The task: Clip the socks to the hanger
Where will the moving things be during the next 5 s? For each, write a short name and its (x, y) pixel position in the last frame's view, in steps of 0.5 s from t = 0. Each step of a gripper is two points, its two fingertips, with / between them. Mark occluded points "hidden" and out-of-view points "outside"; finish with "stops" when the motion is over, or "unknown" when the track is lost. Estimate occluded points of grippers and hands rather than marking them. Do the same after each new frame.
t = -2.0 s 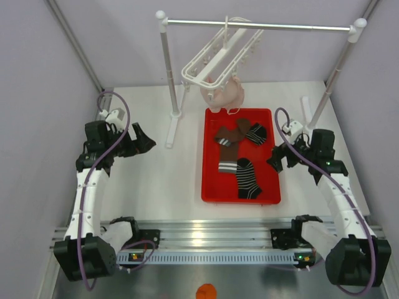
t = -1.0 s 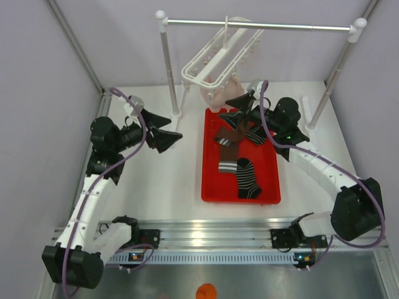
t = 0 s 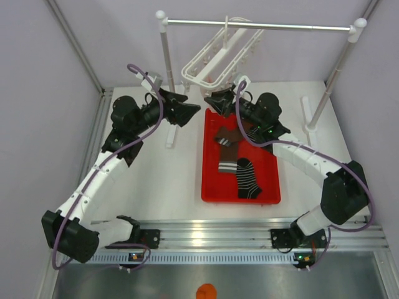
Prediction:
robot's left gripper: (187, 97)/(200, 106) (199, 92)/(211, 98) (203, 93)/(205, 94) (199, 93)/(201, 95) (201, 95)/(203, 96) (198, 90)/(202, 94) (182, 88)/(193, 92) (184, 96)/(196, 97) (185, 93)/(194, 91) (189, 92)/(193, 91) (188, 91)/(193, 90)
robot's right gripper: (205, 97)/(207, 94) (205, 97)/(208, 94) (203, 102)/(205, 99) (204, 104)/(211, 92) (198, 109)/(200, 98) (197, 103)/(198, 100) (193, 101)/(195, 98) (191, 101)/(194, 98) (191, 101)/(194, 98) (189, 100)/(192, 97) (191, 110)/(202, 96)

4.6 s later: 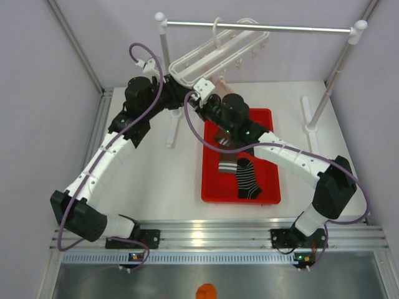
robot's right gripper: (189, 100)/(192, 97) (201, 106)/(211, 93) (193, 112)/(197, 96) (189, 101)/(190, 100) (187, 98)/(189, 96) (186, 105)/(191, 95) (214, 111)/(223, 97) (233, 156)/(237, 143) (231, 155)/(223, 144) (235, 165)/(225, 157) (231, 167)/(223, 161)

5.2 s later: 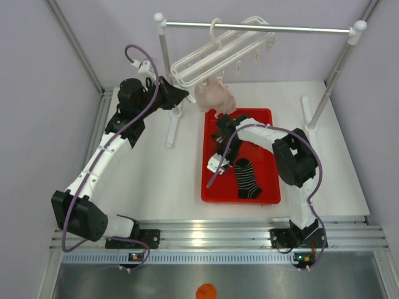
white clip hanger: (223, 52) (221, 51) (222, 52) (221, 52) (221, 52) (221, 52) (221, 52) (221, 52) (221, 52) (221, 52) (212, 52)
brown sock with striped cuff: (224, 150) (224, 151) (224, 151) (223, 150) (221, 143) (212, 125) (207, 126) (206, 126) (206, 125) stops
brown sock with striped cuff: (231, 131) (231, 131) (231, 131) (233, 133) (234, 137) (234, 141) stops
robot's left gripper: (187, 93)/(187, 93) (187, 94)/(187, 94) (186, 94)/(186, 94) (185, 94)/(186, 94) (186, 93)/(186, 93) (188, 94)/(188, 94) (189, 95)/(189, 95) (187, 94)/(188, 94) (187, 94)/(187, 94) (187, 94)/(188, 94) (179, 98)/(186, 97)
robot's right gripper: (224, 165)/(223, 164) (228, 167)/(218, 159) (224, 165)/(218, 160) (219, 161)/(218, 161) (220, 131)/(220, 130) (207, 112)/(208, 112) (202, 112)/(203, 112) (202, 112)/(203, 111) (202, 111)/(202, 111) (201, 108)/(201, 108) (202, 106)/(202, 105)

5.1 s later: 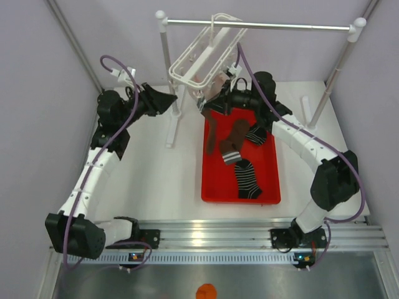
white clip hanger: (208, 52) (211, 50) (210, 51) (210, 52) (209, 52) (210, 52) (211, 52) (210, 51) (210, 51) (207, 50) (197, 50)
brown sock with striped cuff: (209, 124) (213, 121) (211, 122) (212, 121) (213, 121) (213, 121) (213, 121) (213, 121) (218, 121) (217, 121) (220, 119)
robot's left gripper: (169, 96)/(176, 96) (173, 95)/(179, 98) (180, 93)/(186, 97) (173, 90)/(178, 92) (171, 88)/(177, 90) (174, 85)/(180, 87) (179, 84)/(181, 85) (189, 89)/(190, 89) (192, 87)/(193, 88) (195, 91)/(195, 93) (196, 95)/(196, 96)
robot's right gripper: (205, 104)/(205, 104) (209, 104)/(209, 103) (209, 104)/(209, 104) (209, 103)/(209, 103) (209, 104)/(209, 103) (210, 104)/(210, 103) (214, 102)/(214, 101) (224, 102)/(226, 98) (211, 111)/(212, 106) (200, 108)/(204, 103) (198, 104)/(199, 102)

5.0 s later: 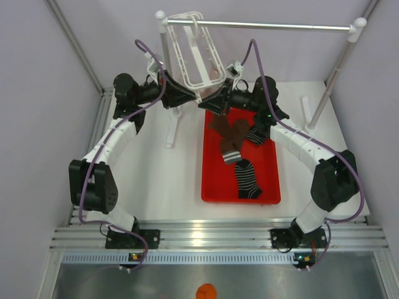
pink garment: (203, 90) (195, 93) (200, 91) (201, 90) (205, 89) (205, 88) (204, 88) (200, 89) stops
brown sock with striped cuff: (220, 118) (219, 117) (215, 120) (214, 121) (214, 121) (214, 120) (214, 120) (211, 118) stops
robot's left gripper: (196, 94)/(196, 96) (193, 94)/(196, 98) (177, 95)/(187, 94) (179, 101)/(189, 98) (179, 96)/(187, 92) (182, 95)/(187, 92) (184, 95)/(188, 93) stops
robot's right gripper: (198, 104)/(199, 102) (194, 104)/(194, 104) (192, 102)/(193, 101) (190, 103)/(190, 103) (190, 101)/(191, 100) (190, 101)/(191, 100) (188, 107)/(193, 100) (188, 104)/(195, 93) (187, 106)/(193, 96) (188, 103)/(189, 101) (187, 101)/(188, 99)

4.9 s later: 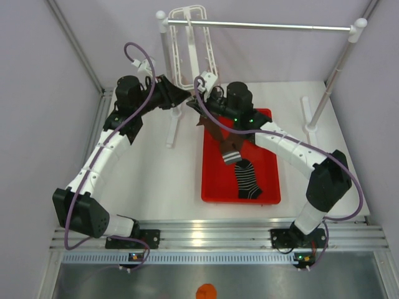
white clip hanger: (192, 47) (194, 47) (204, 47) (209, 48) (213, 50) (216, 50) stops
pink garment: (199, 89) (201, 88) (212, 88) (213, 88) (213, 88) (214, 89) (217, 89) (220, 91) (216, 91) stops
robot's right gripper: (187, 102)/(188, 100) (187, 101)/(188, 99) (189, 118)/(199, 100) (223, 133)/(228, 120) (235, 156)/(237, 148) (235, 155)/(232, 148) (235, 160)/(230, 155) (226, 160)/(226, 160) (221, 178)/(220, 176) (227, 168)/(220, 159) (227, 167)/(226, 166)

